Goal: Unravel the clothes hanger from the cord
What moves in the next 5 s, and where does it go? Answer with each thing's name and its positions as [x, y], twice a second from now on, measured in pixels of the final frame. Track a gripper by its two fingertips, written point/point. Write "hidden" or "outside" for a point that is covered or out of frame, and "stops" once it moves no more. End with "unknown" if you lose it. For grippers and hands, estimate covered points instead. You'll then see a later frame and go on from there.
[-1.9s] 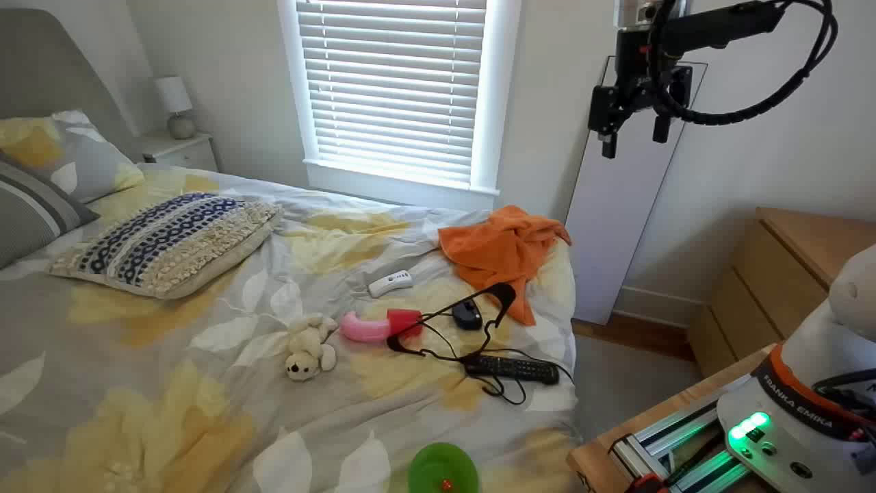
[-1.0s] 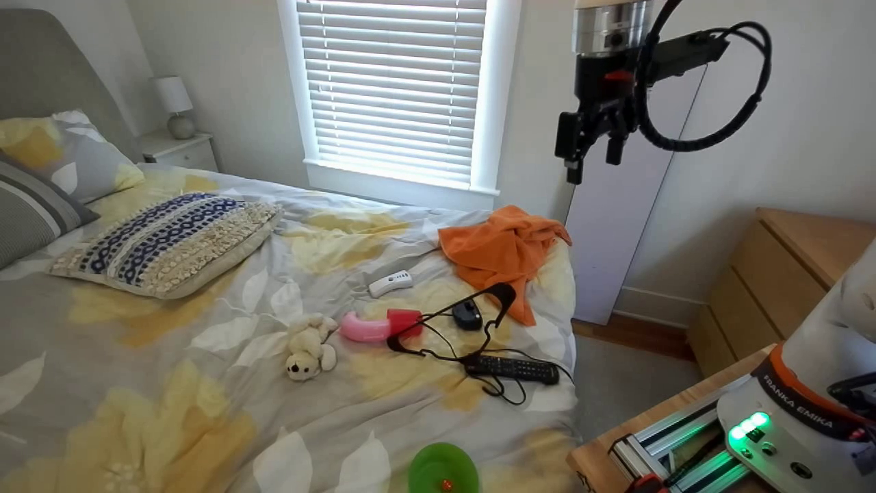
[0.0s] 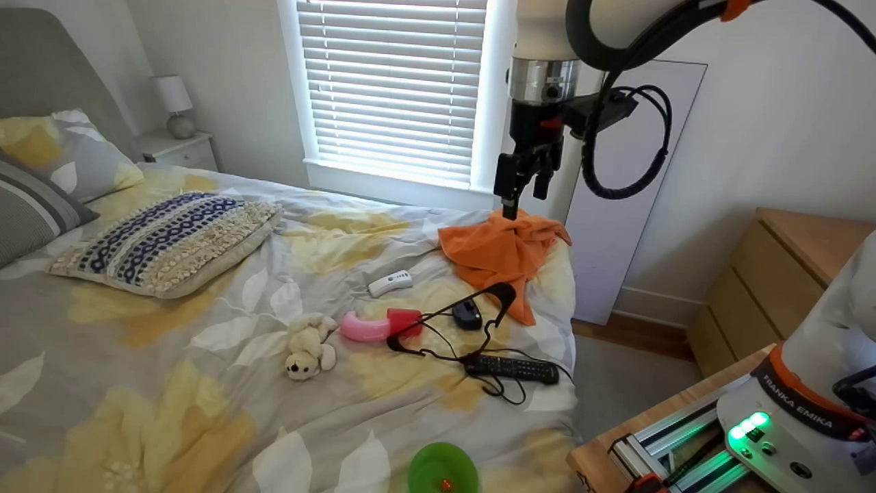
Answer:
black clothes hanger: [460, 334] [460, 334] [460, 334] [460, 334] [460, 334] [458, 331] [453, 321] [452, 318] [460, 329] [470, 341] [476, 349]
black computer mouse: [467, 315] [467, 315] [467, 315] [467, 315] [467, 315] [466, 315] [461, 317] [454, 321] stops
thin black cord: [495, 364] [495, 364] [495, 364] [495, 364] [495, 364] [494, 363] [488, 358] [484, 358] [482, 367] [476, 381] [474, 392]
gripper: [538, 198]/[511, 218] [514, 218]/[491, 237] [514, 247]/[493, 266] [510, 268]/[494, 289] [507, 286]/[497, 302] [500, 294]/[498, 297] [493, 277]/[492, 279] [495, 271]/[494, 272] [505, 274]/[503, 274] [514, 276]/[512, 276] [522, 278]/[519, 278]

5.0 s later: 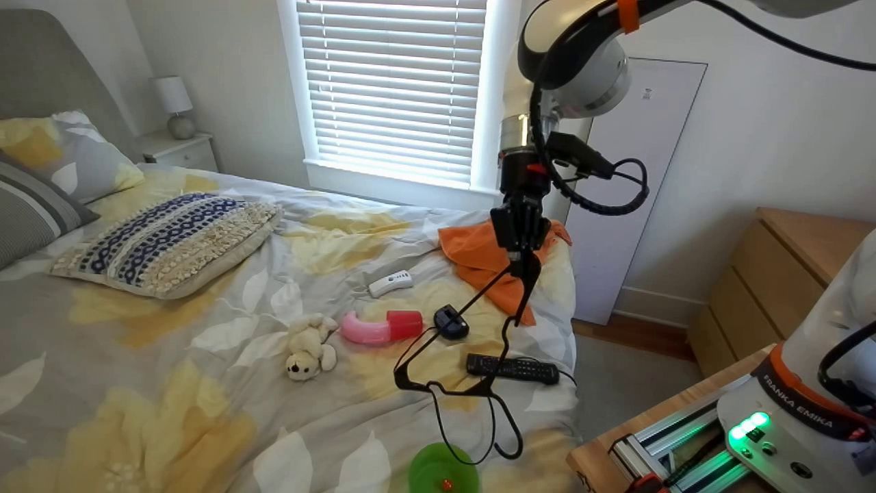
black clothes hanger: [476, 349] [495, 329] [467, 285] [458, 225] [457, 200] [453, 160] hidden hidden hidden hidden [413, 271]
thin black cord: [474, 392] [484, 398] [490, 403] stops
gripper: [522, 278]/[519, 278] [535, 271]/[534, 272] [509, 237]/[507, 237] [502, 192]/[500, 193] [491, 186]/[489, 188] [484, 153]/[482, 156] [471, 169]/[469, 172] [469, 170]/[467, 173] [453, 202]/[452, 205] [437, 224]/[436, 227] [422, 247]/[422, 251]

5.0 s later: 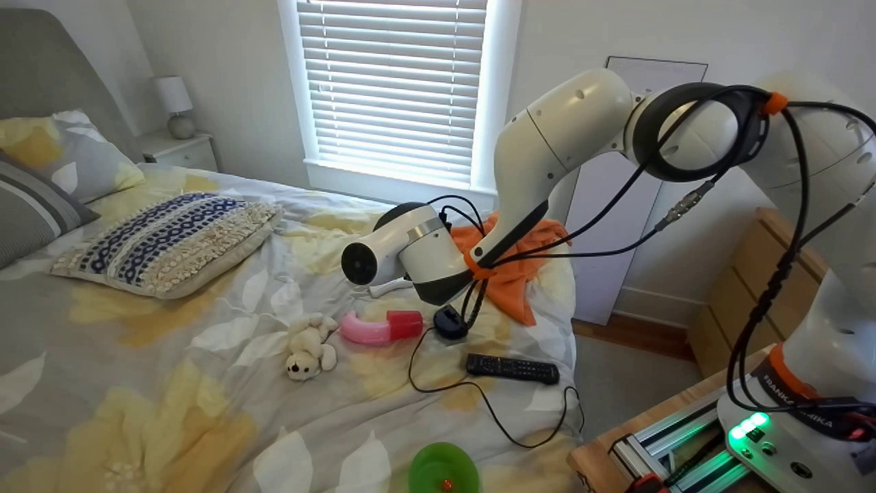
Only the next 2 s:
gripper: [422, 247]/[422, 251] [422, 232]/[418, 255] [438, 213]/[426, 245] [458, 236]/[440, 258] [479, 233]/[459, 252]

